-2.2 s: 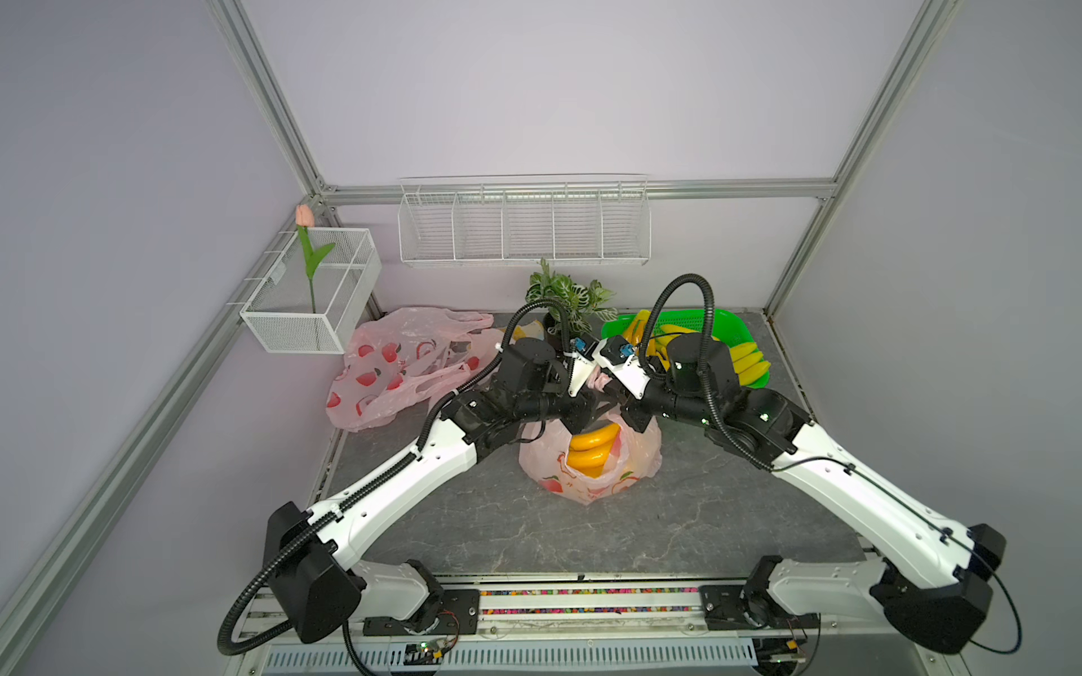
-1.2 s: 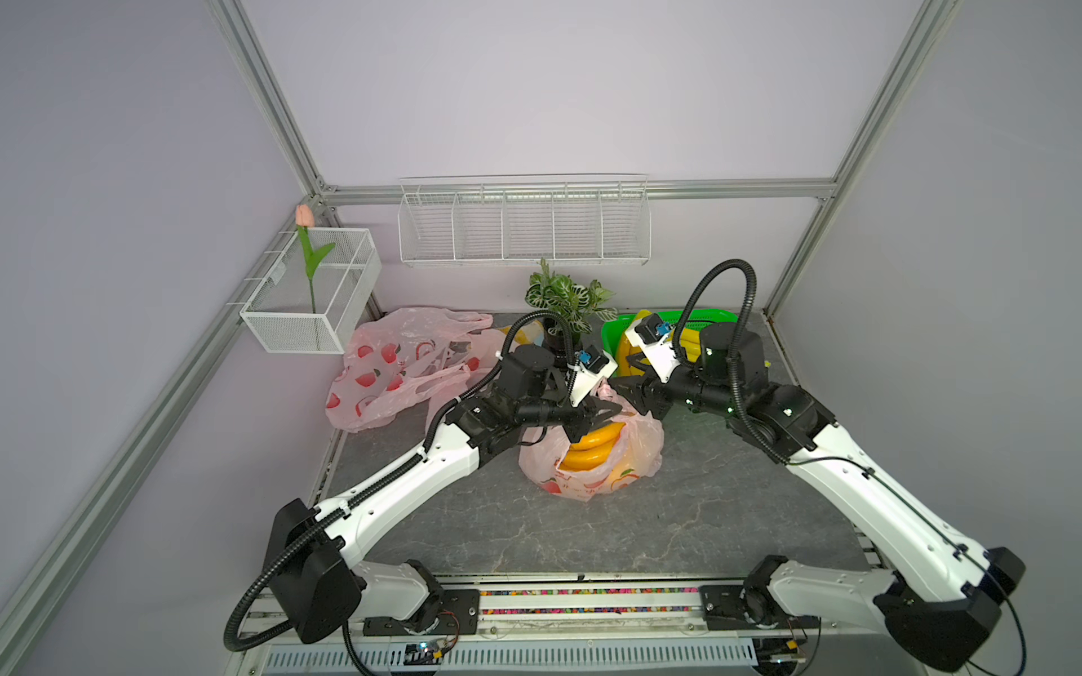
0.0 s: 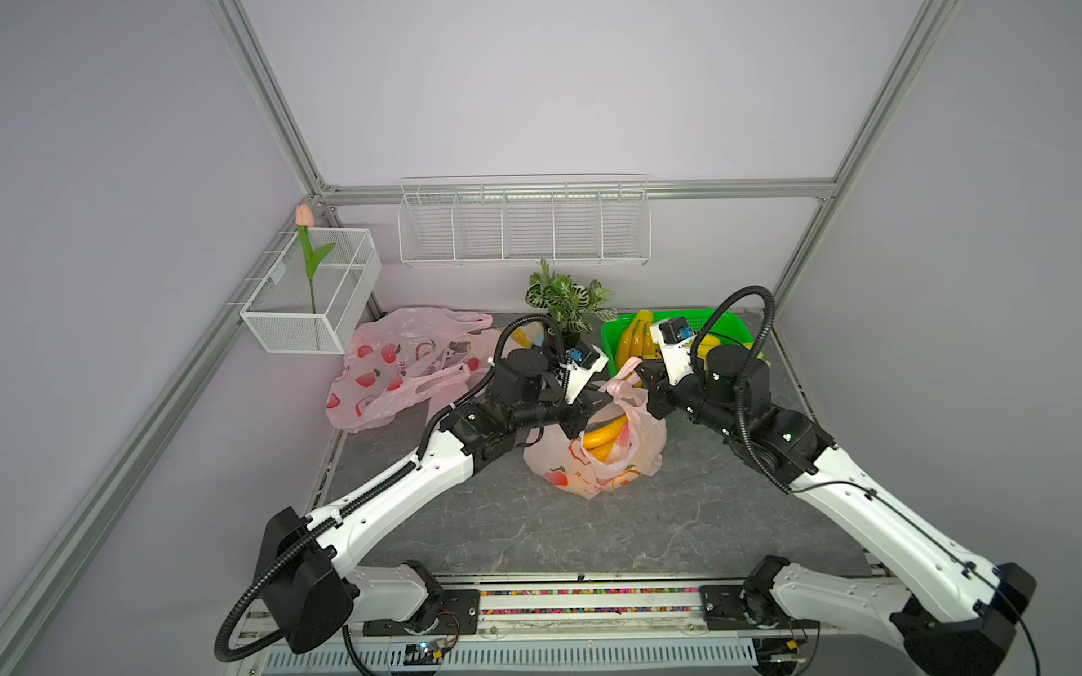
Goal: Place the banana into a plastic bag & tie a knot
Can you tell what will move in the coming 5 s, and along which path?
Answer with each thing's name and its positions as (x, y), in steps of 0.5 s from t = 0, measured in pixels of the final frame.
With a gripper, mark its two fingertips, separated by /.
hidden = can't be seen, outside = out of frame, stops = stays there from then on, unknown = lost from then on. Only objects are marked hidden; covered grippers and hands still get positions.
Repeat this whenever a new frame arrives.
robot's left gripper: (608, 394)/(611, 398) (608, 396)/(616, 407) (607, 392)/(622, 414) (624, 378)/(633, 389) (627, 381)/(630, 383) (617, 382)/(619, 384) (606, 387)/(608, 389) (604, 397)/(606, 399) (592, 399)/(597, 404) stops
robot's right gripper: (637, 362)/(638, 361) (636, 364)/(638, 364) (628, 366)/(629, 366) (622, 366)/(623, 366) (626, 366)/(628, 366) (634, 364)/(635, 364) (638, 383)/(639, 382) (599, 415)/(600, 415) (598, 414)/(599, 413) (604, 423)/(605, 422) (589, 424)/(590, 424)

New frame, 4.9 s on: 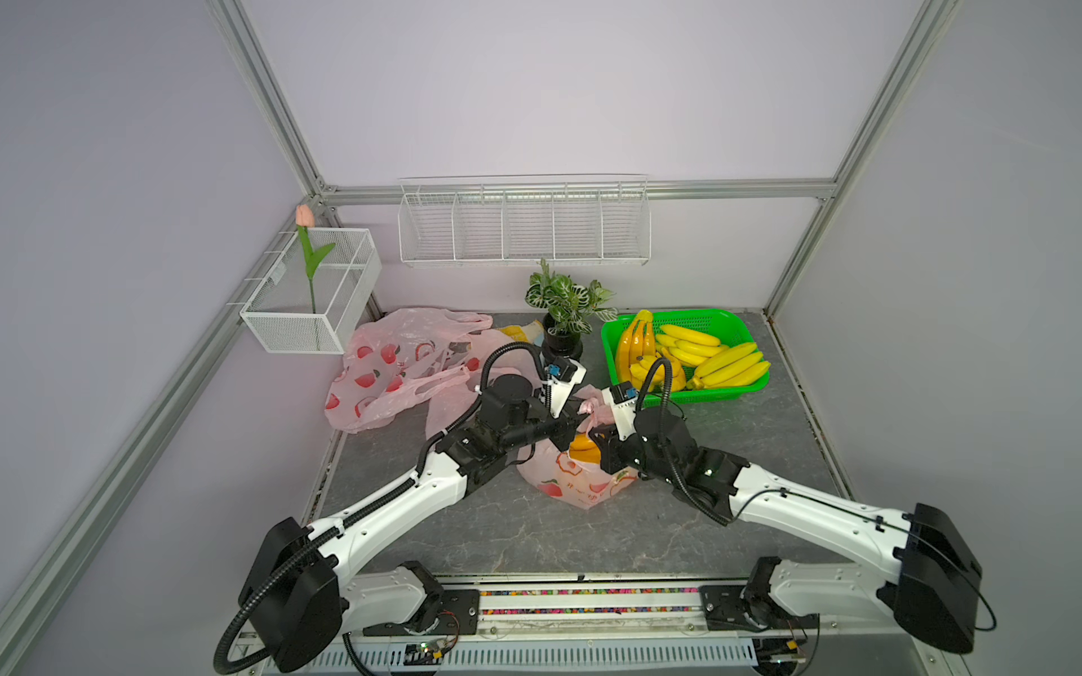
robot's left gripper: (594, 405)/(595, 406) (589, 402)/(601, 413) (588, 405)/(598, 414) (594, 409)/(599, 413) (594, 410)/(594, 410) (591, 421)/(591, 421) (593, 426)/(593, 426) (592, 427)/(592, 427) (592, 431)/(592, 431) stops
robot's right gripper: (587, 429)/(588, 428) (591, 412)/(591, 411) (587, 424)/(588, 424) (583, 427)/(584, 426) (584, 432)/(599, 422) (615, 438)/(635, 422) (631, 376)/(658, 364) (596, 425)/(617, 402) (586, 437)/(606, 412) (583, 442)/(600, 418) (598, 424)/(601, 420)

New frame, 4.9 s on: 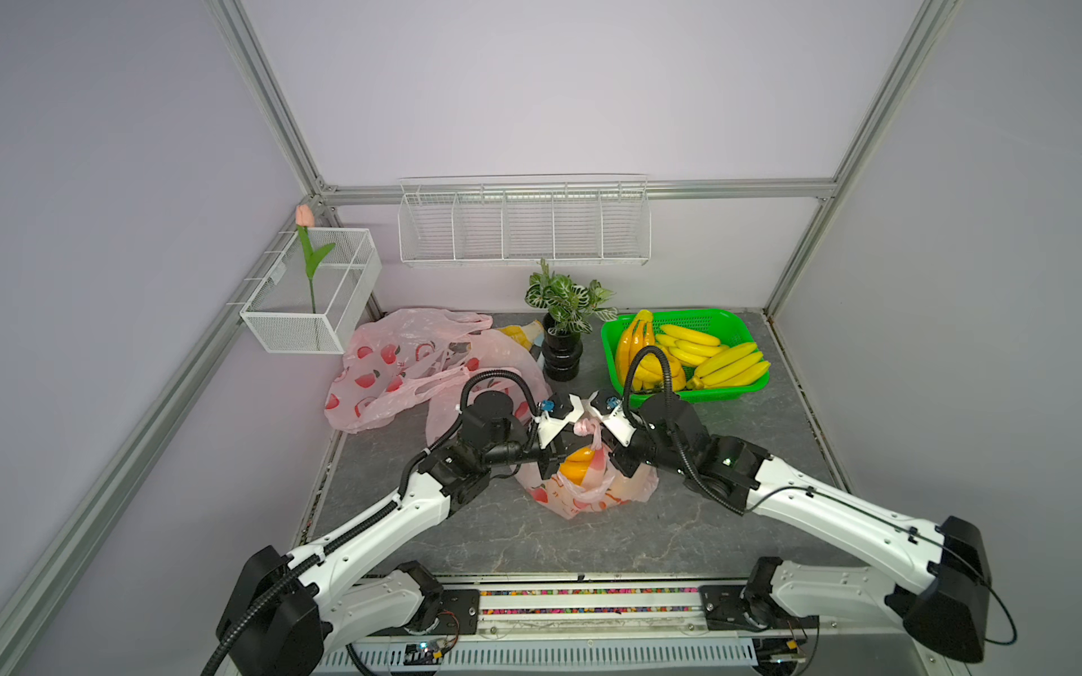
pink plastic bag with bananas: (587, 466) (595, 456) (596, 456) (597, 452) (603, 445) (600, 449) (604, 455) (605, 468) stops
yellow banana bunch: (578, 466) (583, 461) (587, 455) (589, 451) (591, 450) (591, 456) (599, 463) (593, 486) stops
robot's left gripper: (594, 438)/(595, 438) (578, 419)/(589, 440) (555, 383)/(571, 401) (580, 404)/(589, 424) (570, 385)/(580, 399) (594, 404)/(601, 413) (603, 431)/(608, 440) (609, 441)/(614, 448) (617, 452)/(619, 455) (580, 441)/(593, 454) (582, 416)/(589, 420)
robot's right gripper: (592, 428)/(596, 424) (609, 416)/(610, 415) (610, 421)/(611, 420) (618, 410)/(619, 410) (617, 410)/(618, 409) (613, 407)/(614, 406) (609, 396)/(610, 395) (607, 397)/(607, 396) (597, 397)/(598, 397) stops

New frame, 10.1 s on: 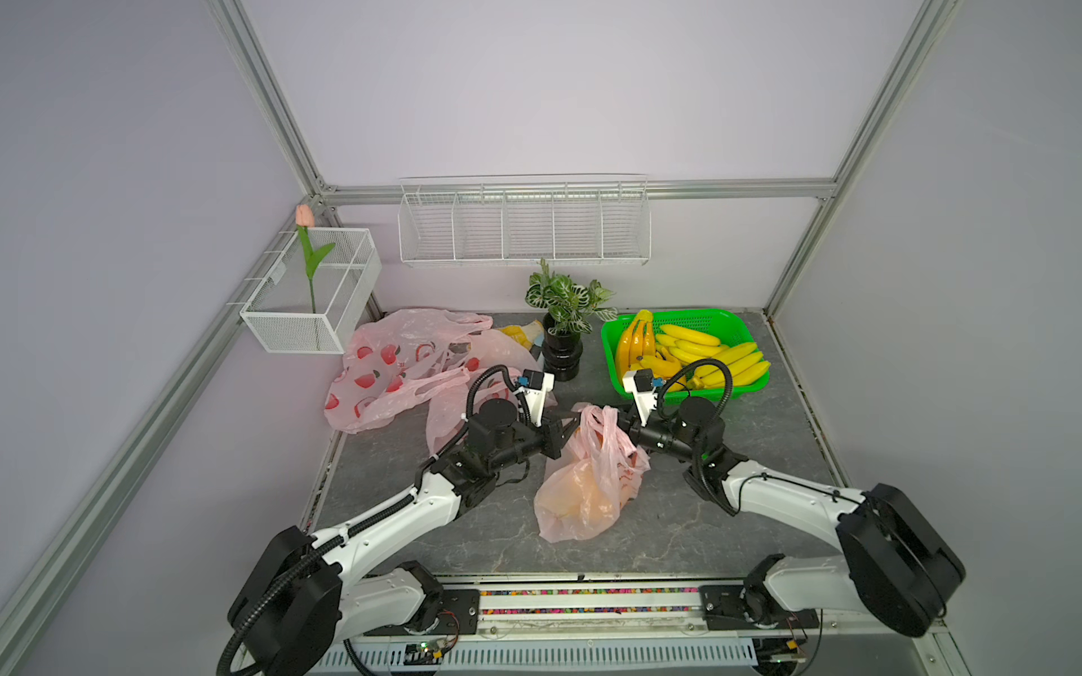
pink plastic bag with bananas: (588, 477) (587, 475) (586, 475) (585, 475) (585, 473) (585, 471) (582, 466) (580, 461) (587, 461) (565, 456) (561, 457)
yellow banana bunch: (576, 495) (576, 495) (576, 495) (576, 495) (576, 494) (577, 490) (582, 483) (586, 476) (593, 476) (572, 471) (567, 470)
robot's left gripper: (581, 416)/(581, 416) (575, 412)/(575, 412) (572, 411)/(572, 411) (573, 412)/(573, 412) (574, 413)/(574, 413) (558, 411)/(558, 411) (527, 411)/(527, 411) (503, 439)/(504, 439) (501, 431)/(501, 431) (484, 412)/(487, 411) (506, 409)/(537, 409)
robot's right gripper: (587, 414)/(592, 406) (616, 420)/(634, 407) (636, 461)/(653, 441) (613, 457)/(628, 436) (610, 440)/(619, 430) (637, 422)/(639, 421) (661, 420)/(662, 419) (682, 438)/(683, 439) (688, 427)/(689, 428) (669, 428)/(670, 428) (653, 437)/(654, 437)

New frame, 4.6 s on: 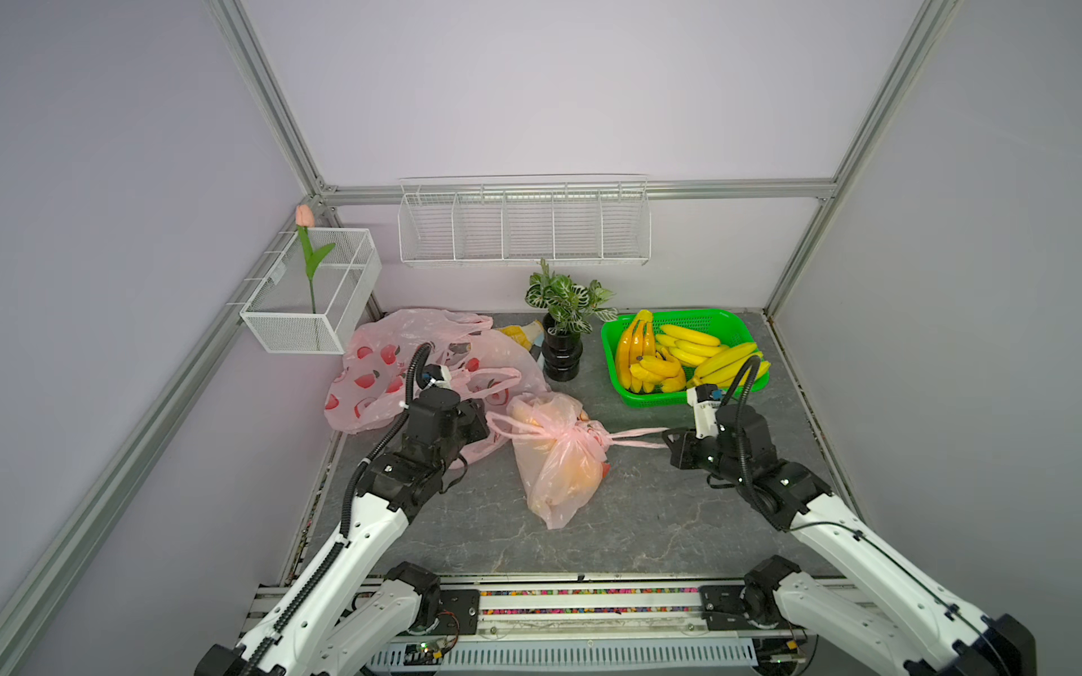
pink plastic bag with bananas: (560, 455) (561, 457) (562, 460) (536, 462) (467, 463) (399, 464) (374, 469) stops
yellow banana bunch: (566, 470) (567, 470) (568, 470) (541, 471) (472, 472) (403, 474) (374, 479) stops
empty pink fruit-print bag: (487, 395) (487, 395) (487, 395) (487, 395) (487, 395) (487, 395) (487, 395) (487, 395) (489, 399) (512, 409) (540, 425)
robot's left gripper: (467, 407)/(480, 403) (527, 421)/(560, 424) (559, 439)/(577, 440) (531, 416)/(531, 416) (385, 417)/(385, 417) (366, 447)/(366, 447) (358, 432)/(379, 410) (456, 385)/(489, 378) (456, 402)/(483, 401) (464, 399)/(464, 399) (539, 436)/(539, 436)
robot's right gripper: (661, 432)/(663, 432) (654, 436)/(655, 436) (650, 436)/(656, 436) (665, 424)/(701, 423) (676, 425)/(713, 427) (681, 431)/(717, 433) (680, 431)/(716, 434) (673, 430)/(707, 431) (668, 433)/(701, 433) (655, 432)/(688, 430) (627, 430)/(657, 429)

